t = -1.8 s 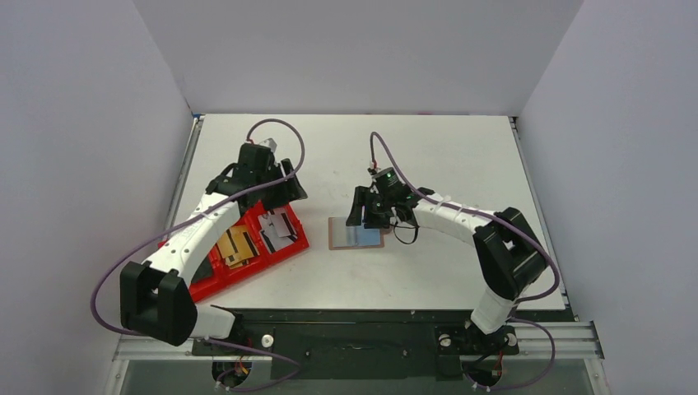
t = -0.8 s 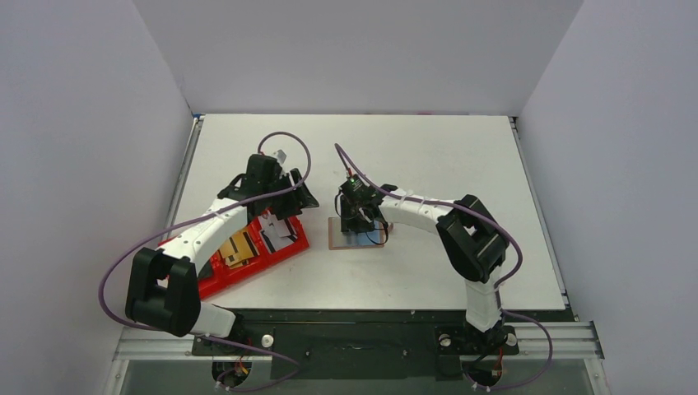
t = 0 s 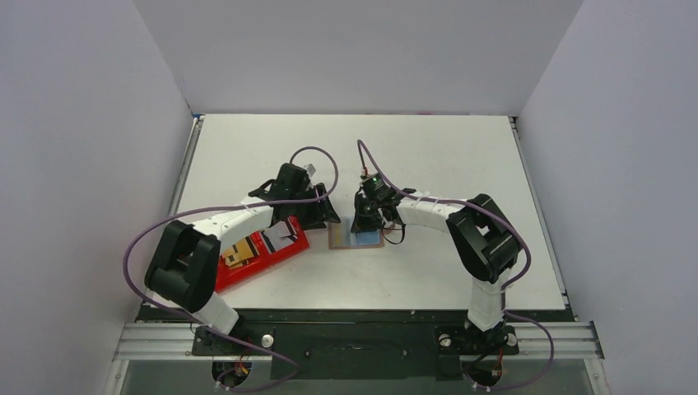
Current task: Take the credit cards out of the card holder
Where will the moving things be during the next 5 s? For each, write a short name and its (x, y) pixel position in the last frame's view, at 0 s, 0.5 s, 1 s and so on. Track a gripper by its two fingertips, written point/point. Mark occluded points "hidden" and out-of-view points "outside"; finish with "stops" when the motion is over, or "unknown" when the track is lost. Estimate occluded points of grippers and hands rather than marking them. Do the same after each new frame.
robot's left gripper: (328, 225)/(339, 221) (340, 230)/(348, 227) (347, 231)/(347, 231) (351, 231)/(351, 231) (369, 223)/(375, 222) (371, 228)/(378, 226) (350, 212)/(358, 210) (332, 217)/(338, 215) (333, 223)/(336, 222) (335, 228)/(336, 228) (340, 231)/(340, 231)
robot's right gripper: (351, 231)/(351, 231) (352, 231)/(352, 231) (351, 229)/(352, 230) (359, 210)/(371, 213) (377, 210)/(390, 214) (388, 216)/(401, 221) (383, 214)/(396, 219) (362, 216)/(374, 219) (357, 224)/(366, 226) (355, 227)/(362, 229) (355, 228)/(357, 228)

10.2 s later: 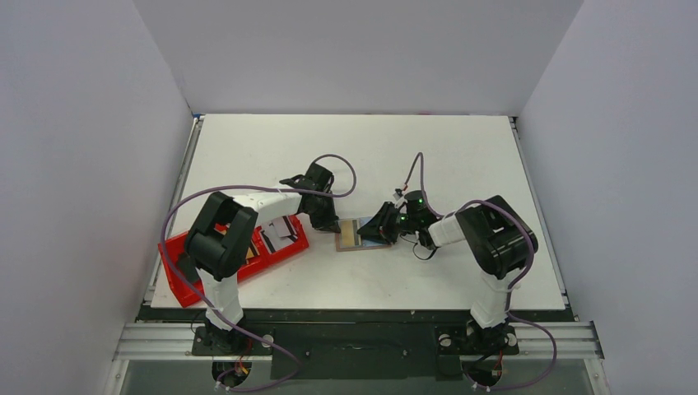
gold card with black stripe: (349, 234) (349, 234) (349, 234) (349, 234) (349, 234) (350, 234) (355, 234) (357, 234) (356, 232) (365, 232) (369, 231)
robot's right gripper: (357, 233)/(359, 235) (356, 233)/(358, 236) (357, 235)/(359, 237) (357, 234)/(358, 236) (355, 233)/(356, 234) (357, 234)/(357, 234) (362, 235)/(362, 235) (360, 230)/(363, 234) (360, 232)/(360, 232) (371, 230)/(371, 230) (376, 230)/(376, 230)

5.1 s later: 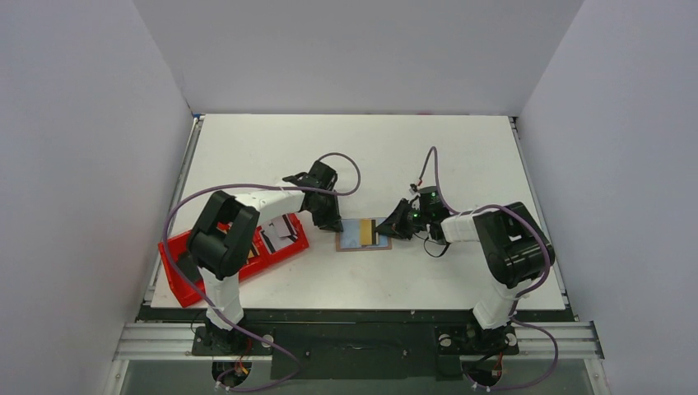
gold card with black stripe: (370, 231) (372, 228) (372, 221) (371, 214) (369, 209) (333, 208) (269, 208) (237, 239) stops
robot's left gripper: (341, 230)/(342, 229) (347, 224)/(356, 222) (353, 221)/(365, 213) (361, 213)/(370, 205) (369, 205)/(369, 205) (356, 203)/(356, 203) (273, 205)/(273, 205) (235, 238)/(235, 238) (243, 236)/(243, 236) (232, 235)/(242, 228) (227, 221)/(241, 212)
robot's right gripper: (376, 230)/(376, 230) (378, 225)/(378, 225) (380, 218)/(380, 218) (378, 207)/(378, 207) (377, 206)/(377, 206) (377, 204)/(386, 215) (380, 217)/(393, 225) stops

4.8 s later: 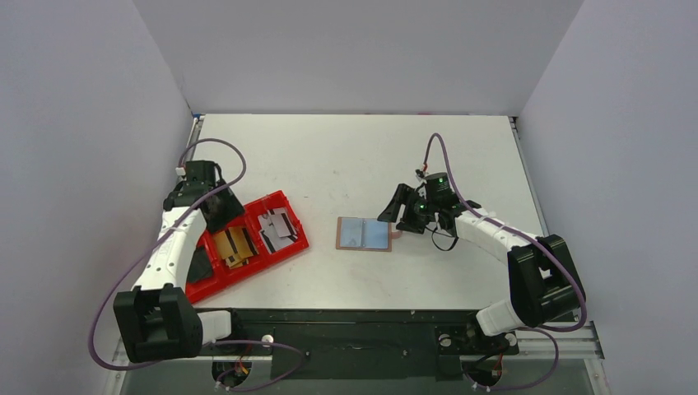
brown card holder: (363, 234) (363, 234) (363, 234) (363, 234) (364, 234) (367, 234) (371, 234) (375, 233) (379, 231) stops
robot's left gripper: (227, 224)/(240, 215) (235, 211)/(251, 203) (308, 206)/(322, 203) (340, 225)/(351, 223) (336, 233)/(348, 232) (342, 232)/(348, 231) (348, 230)/(348, 230) (351, 226)/(351, 226) (367, 219)/(367, 219) (381, 225)/(381, 225) (385, 229)/(387, 228)
robot's right gripper: (378, 219)/(393, 226) (380, 221)/(395, 228) (380, 224)/(396, 230) (390, 228)/(403, 232) (390, 231)/(399, 234) (395, 234)/(395, 234) (395, 234)/(395, 234) (393, 235)/(393, 235) (387, 234)/(387, 234) (396, 231)/(396, 231) (400, 234)/(400, 234)

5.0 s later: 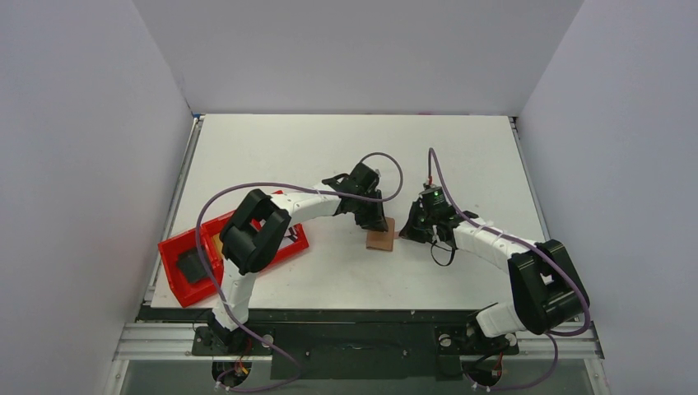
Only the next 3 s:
robot's left gripper: (385, 229)/(387, 228) (374, 218)/(377, 217) (373, 229)/(374, 229) (374, 228)/(375, 228) (362, 220)/(366, 219) (337, 189)/(350, 186) (316, 169)/(332, 166)
robot's right gripper: (400, 234)/(400, 234) (393, 224)/(393, 224) (389, 225)/(389, 225) (381, 229)/(381, 229) (371, 227)/(376, 228) (362, 203)/(375, 208) (381, 171)/(399, 177)

